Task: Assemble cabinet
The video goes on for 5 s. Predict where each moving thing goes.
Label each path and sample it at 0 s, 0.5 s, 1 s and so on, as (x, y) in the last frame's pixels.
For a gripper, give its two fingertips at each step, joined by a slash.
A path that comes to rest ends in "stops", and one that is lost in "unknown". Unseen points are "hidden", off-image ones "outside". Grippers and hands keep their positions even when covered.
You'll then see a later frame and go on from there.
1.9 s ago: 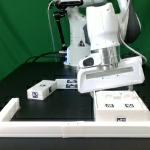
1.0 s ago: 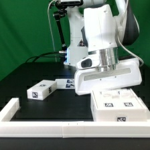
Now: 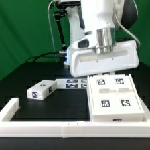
white cabinet body with doors: (114, 103) (116, 97) (118, 96) (118, 94) (118, 95) (118, 96) (120, 99) stops
gripper: (106, 89)/(106, 89) (110, 75)/(110, 75) (112, 73)/(113, 73) (113, 68)/(113, 68) (113, 67)/(113, 67) (115, 64)/(115, 64) (125, 64)/(125, 64) (111, 70)/(125, 68) (76, 73)/(101, 70) (74, 73)/(98, 70) (57, 73)/(81, 72)

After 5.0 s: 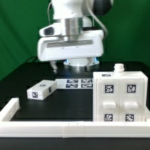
white rectangular cabinet top: (42, 90) (42, 90) (42, 90) (42, 90) (42, 90) (42, 90) (42, 90) (45, 89) (64, 74) (86, 60) (97, 55)
gripper: (57, 73)/(81, 72) (36, 74)/(60, 73) (30, 74)/(52, 74) (31, 77)/(54, 78) (31, 79)/(52, 80) (31, 84)/(52, 85) (33, 88)/(51, 90) (37, 88)/(52, 89) (56, 74)/(72, 74) (79, 60)/(96, 59) (90, 54)/(108, 54)

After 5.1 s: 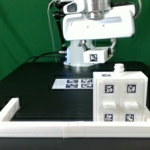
white rectangular cabinet top: (98, 55) (102, 54) (107, 54) (112, 56) (117, 59) (120, 62) (122, 66) (122, 67) (122, 67) (120, 66) (120, 66)
gripper: (90, 54)/(108, 54) (93, 54)/(112, 53) (96, 54)/(117, 52) (98, 56)/(121, 53) (103, 59)/(126, 57) (106, 62)/(130, 59) (107, 67)/(131, 64) (107, 67)/(131, 64) (107, 67)/(131, 64) (109, 65)/(132, 65) (114, 64)/(129, 66)

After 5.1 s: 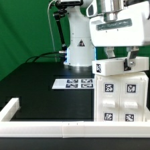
white rectangular cabinet top: (120, 66) (124, 66) (122, 66) (122, 67) (122, 67) (122, 67) (122, 67) (122, 67) (122, 67) (122, 67) (121, 67)
gripper: (115, 64)/(128, 66) (120, 64)/(126, 67) (122, 62)/(127, 65) (123, 54)/(130, 55) (117, 54)/(142, 52) (113, 55)/(147, 51) (111, 56)/(145, 51) (113, 57)/(139, 53) (119, 59)/(131, 55) (123, 64)/(122, 60) (121, 69)/(120, 65)

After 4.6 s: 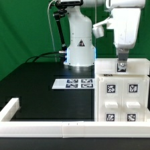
white cabinet body with doors: (121, 99) (120, 99) (119, 99) (118, 99) (119, 99) (119, 99) (118, 98) (117, 97) (117, 97) (118, 97) (119, 99)
white rectangular cabinet top: (122, 67) (120, 67) (119, 67) (120, 67) (121, 67) (118, 67) (118, 66) (120, 65) (122, 65) (121, 66) (120, 68)
gripper: (122, 67)/(120, 63) (120, 69)/(120, 65) (112, 69)/(119, 65) (108, 68)/(126, 66) (108, 68)/(130, 67) (108, 68)/(132, 67) (111, 68)/(129, 68) (115, 67)/(128, 68) (120, 67)/(125, 68) (121, 68)/(122, 70) (123, 59)/(125, 58)

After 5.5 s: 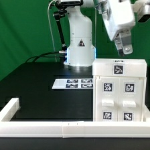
gripper: (122, 56)/(128, 53) (117, 56)/(145, 51) (113, 57)/(147, 50) (112, 57)/(144, 52) (113, 57)/(138, 53) (121, 60)/(132, 58) (120, 62)/(121, 60) (116, 66)/(119, 63) (115, 65)/(119, 63) (110, 65)/(124, 64) (107, 64)/(128, 64)

